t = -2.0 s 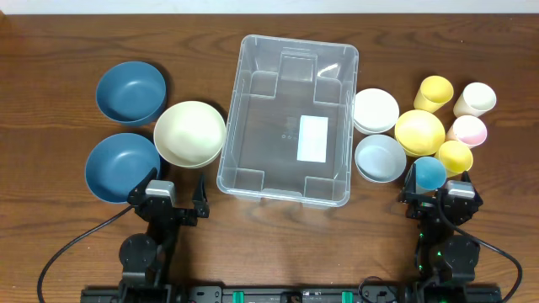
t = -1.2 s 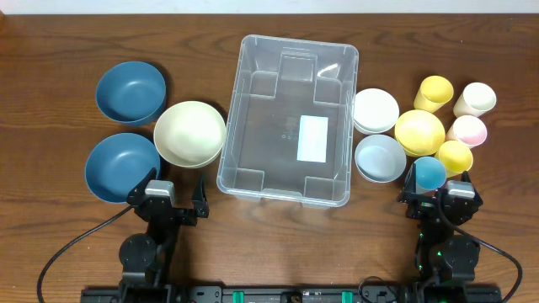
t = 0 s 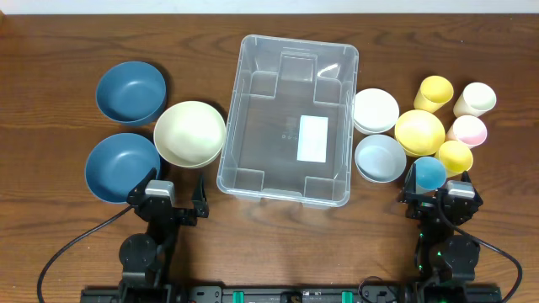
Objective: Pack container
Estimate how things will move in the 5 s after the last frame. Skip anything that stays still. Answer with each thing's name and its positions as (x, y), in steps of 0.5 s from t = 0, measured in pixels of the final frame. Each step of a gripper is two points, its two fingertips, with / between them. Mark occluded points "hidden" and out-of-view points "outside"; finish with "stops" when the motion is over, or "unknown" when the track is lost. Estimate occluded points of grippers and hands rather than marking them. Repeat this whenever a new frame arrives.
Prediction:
robot's left gripper: (156, 170)/(200, 173) (156, 170)/(200, 173) (156, 170)/(200, 173) (154, 169)/(198, 172) (97, 168)/(152, 159) (72, 157)/(135, 149) (59, 174)/(116, 155) (66, 185)/(101, 157) (70, 188)/(105, 166) (81, 194)/(113, 172) (99, 191)/(108, 185)

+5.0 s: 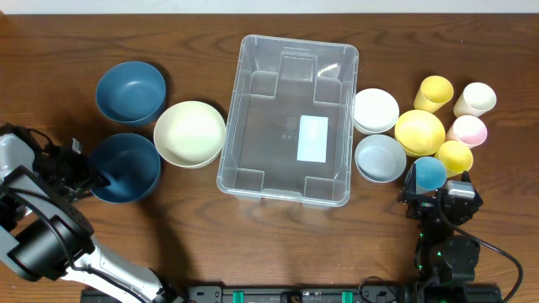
large dark blue bowl: (125, 167) (129, 171) (95, 133) (190, 38) (295, 57) (291, 75) (289, 78) stops
robot's left gripper: (99, 191)/(108, 185) (103, 195)/(104, 195) (67, 154)/(68, 153) (157, 43)/(158, 42) (256, 50)/(257, 51) (255, 67)/(256, 68) (254, 72)/(254, 73) stops

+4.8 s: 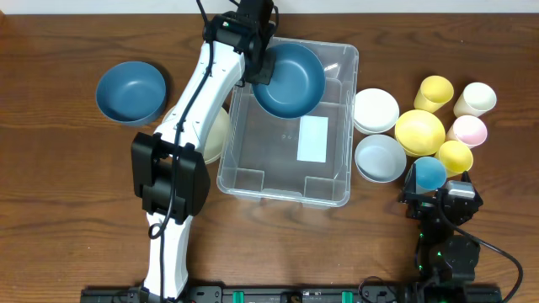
large dark blue bowl: (288, 81) (288, 81) (288, 82) (287, 82) (287, 82) (287, 82) (287, 82) (288, 85) (289, 99) (291, 108) (291, 108)
robot's left gripper: (253, 73)/(254, 73) (253, 73)/(254, 73) (253, 74)/(254, 74) (253, 73)/(253, 74) (252, 73)/(253, 74) (252, 75)/(253, 75) (252, 75)/(253, 75) (251, 74)/(252, 74) (245, 71)/(257, 74) (247, 80)/(248, 80) (274, 94)/(274, 94)

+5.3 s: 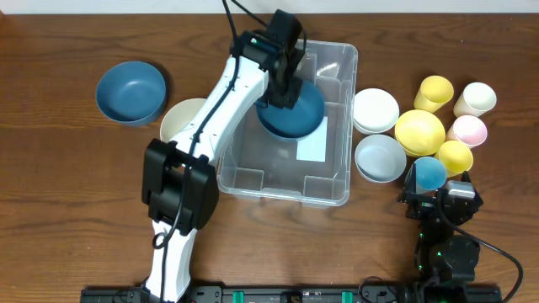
robot's left gripper: (282, 101)/(283, 101) (277, 101)/(277, 101) (271, 90)/(272, 90) (272, 93)/(273, 93) (274, 93)/(275, 93) (277, 84)/(277, 84) (268, 76)/(269, 76) (210, 30)/(211, 30) (91, 83)/(115, 69) (104, 110)/(121, 90) (111, 122)/(127, 103)

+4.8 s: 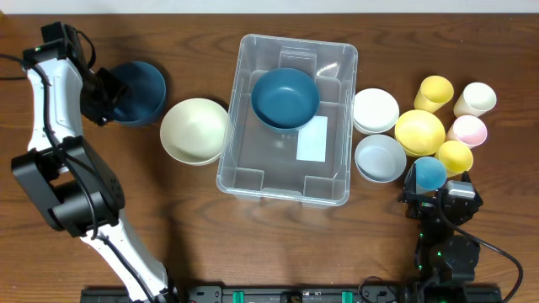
robot's left gripper: (113, 118)/(129, 99) (108, 128)/(123, 108) (112, 125)/(122, 112) (112, 126)/(122, 114) (109, 128)/(119, 116) (107, 127)/(118, 114) (108, 129)/(118, 117) (109, 132)/(119, 120) (110, 132)/(119, 120) (109, 132)/(120, 119) (103, 141)/(126, 111)

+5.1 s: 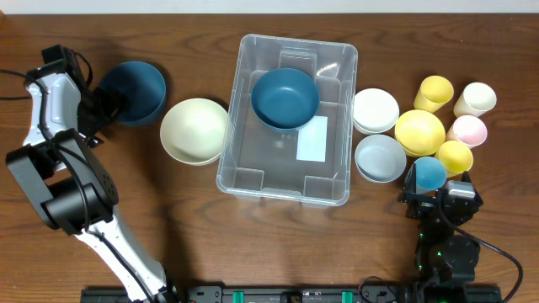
large dark blue bowl: (131, 93) (131, 93) (130, 91) (129, 88) (127, 85) (106, 39) (203, 32) (272, 65) (277, 76) (282, 86) (286, 95)
robot's left gripper: (103, 141)/(126, 111) (106, 136)/(122, 116) (109, 133)/(120, 119) (112, 123)/(113, 121) (105, 111)/(105, 110) (85, 67)/(85, 66) (171, 47)/(172, 47) (232, 70)/(233, 70) (247, 85)/(247, 85) (241, 78)/(260, 77) (169, 74)/(191, 69)

